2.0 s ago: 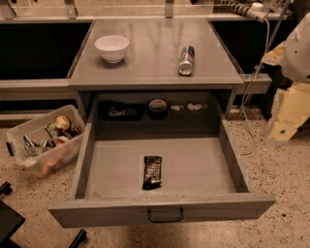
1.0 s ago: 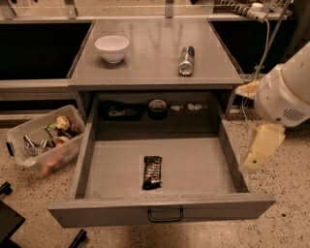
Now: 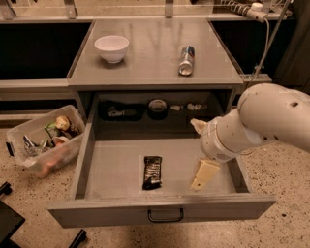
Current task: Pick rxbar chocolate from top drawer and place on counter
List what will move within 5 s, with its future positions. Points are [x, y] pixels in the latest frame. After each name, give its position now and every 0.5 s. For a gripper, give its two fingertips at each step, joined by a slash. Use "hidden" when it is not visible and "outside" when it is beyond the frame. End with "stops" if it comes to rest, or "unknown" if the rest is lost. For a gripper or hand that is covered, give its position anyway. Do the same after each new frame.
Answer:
robot gripper with tan fingers: [191, 121]/[194, 189] [188, 120]/[192, 188] [181, 118]/[185, 186] [170, 114]/[180, 181] [163, 113]/[179, 178] [152, 116]/[175, 175] [143, 119]/[177, 171] [144, 121]/[178, 173] [145, 125]/[178, 177] [146, 130]/[177, 181] [143, 133]/[173, 184]

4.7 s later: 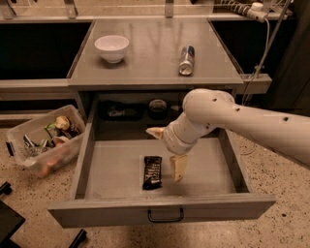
black rxbar chocolate bar: [152, 172] [152, 172] [152, 172] [152, 172] [152, 172] [152, 173] [152, 173] [154, 177] stops
robot gripper with tan fingers: [146, 131]/[177, 182] [142, 135]/[171, 185] [140, 138]/[168, 188] [140, 141]/[168, 190] [139, 144]/[167, 193] [140, 150]/[166, 194] [140, 156]/[166, 195] [141, 164]/[164, 195] [141, 163]/[160, 193] [141, 155]/[162, 193] [143, 164]/[162, 192]

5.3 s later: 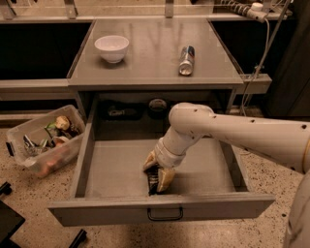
black rxbar chocolate bar: [155, 178] [155, 177] [156, 176] [161, 167] [165, 157] [161, 144] [156, 130] [152, 98] [147, 75] [142, 60] [136, 61]
robot gripper with tan fingers: [143, 170]/[159, 191] [144, 168]/[159, 190] [146, 167]/[161, 190] [149, 156]/[164, 186] [155, 148]/[167, 177] [153, 137]/[161, 155] [151, 126]/[154, 133] [148, 89]/[151, 96] [144, 64]/[147, 71] [139, 48]/[142, 55] [133, 50]/[136, 56]

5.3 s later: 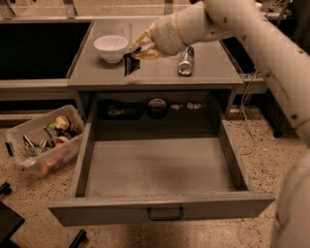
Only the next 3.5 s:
black rxbar chocolate bar: [132, 62] [122, 53] [124, 49] [135, 58] [145, 69] [146, 69] [146, 71] [147, 72]
robot gripper with tan fingers: [129, 51]/[132, 57] [119, 43]/[122, 48] [119, 37]/[122, 42] [135, 50]/[138, 55] [148, 64]/[151, 69] [148, 65]/[151, 70] [146, 57]/[153, 75] [144, 43]/[157, 82]

